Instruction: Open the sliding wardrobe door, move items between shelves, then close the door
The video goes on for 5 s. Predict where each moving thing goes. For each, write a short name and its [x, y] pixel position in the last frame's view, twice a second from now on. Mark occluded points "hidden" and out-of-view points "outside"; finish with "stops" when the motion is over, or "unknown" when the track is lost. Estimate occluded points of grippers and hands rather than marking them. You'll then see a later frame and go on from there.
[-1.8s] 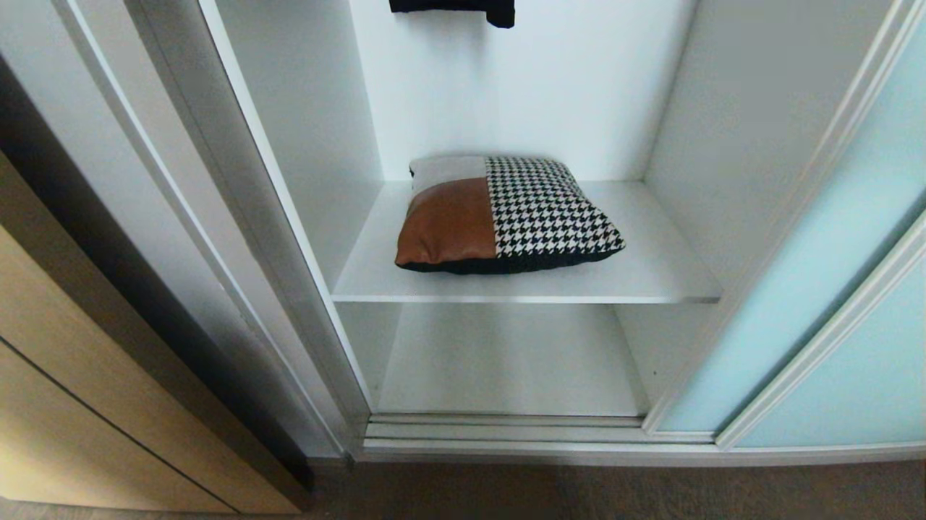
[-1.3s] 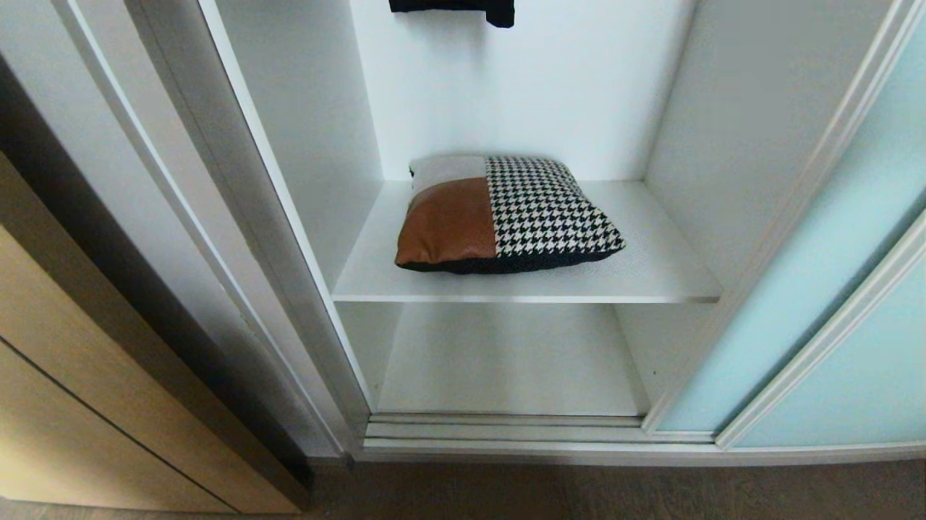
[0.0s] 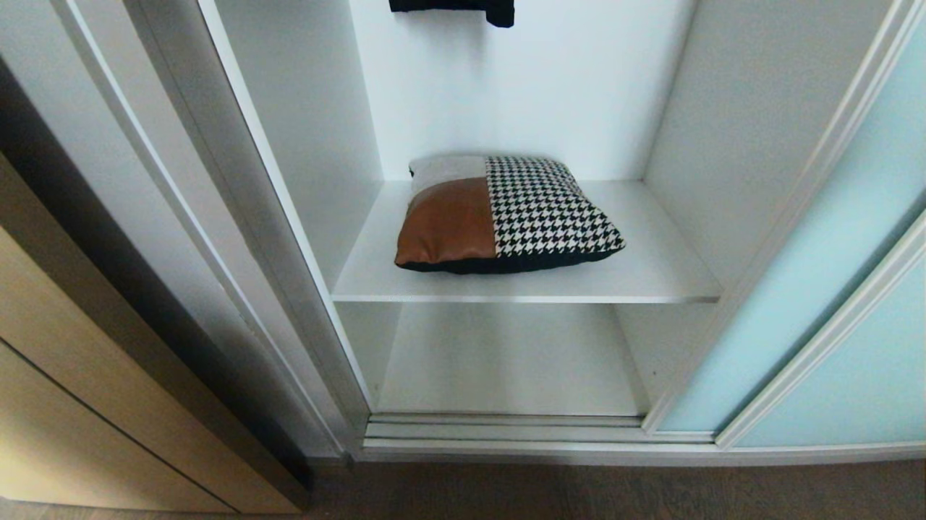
light blue sliding wardrobe door: [857, 364] [857, 364] [857, 364] [857, 364] [857, 364] [858, 367] [847, 340] [823, 297] [790, 252] [749, 229] [712, 218]

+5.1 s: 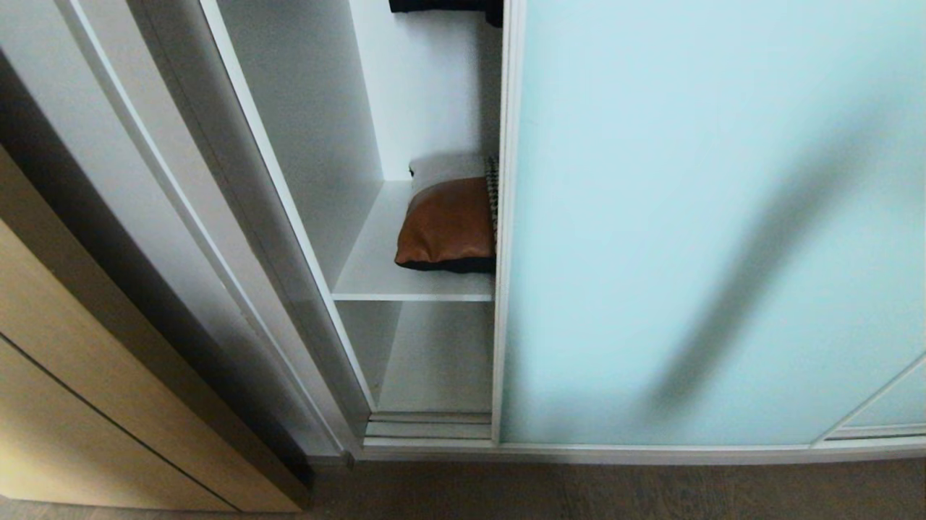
light blue sliding wardrobe door: [708, 217] [685, 212] [663, 208] [648, 205] [643, 203] [637, 201] [621, 198] [597, 193] [581, 190] stops

